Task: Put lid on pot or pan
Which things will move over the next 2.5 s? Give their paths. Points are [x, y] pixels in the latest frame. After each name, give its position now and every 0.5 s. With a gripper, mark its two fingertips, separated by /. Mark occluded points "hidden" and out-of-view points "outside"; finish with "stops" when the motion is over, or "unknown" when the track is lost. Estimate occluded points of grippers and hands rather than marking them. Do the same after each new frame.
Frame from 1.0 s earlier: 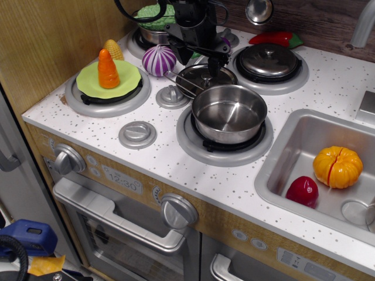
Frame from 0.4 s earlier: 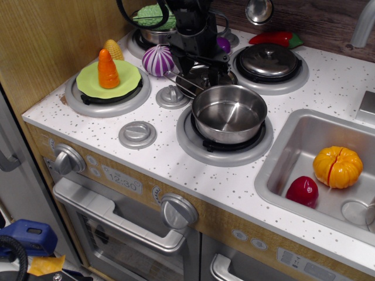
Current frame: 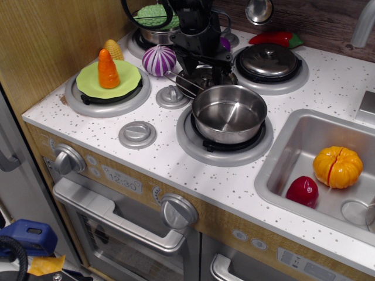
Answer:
round steel lid: [207, 81] [207, 81] [203, 80] [214, 70] [224, 61] [233, 53]
black robot gripper: [189, 77]/[218, 85] [195, 79]/[213, 85] [199, 79]/[209, 83] [210, 69]/[220, 72] [220, 59]/[231, 62] [229, 51]/[240, 54]

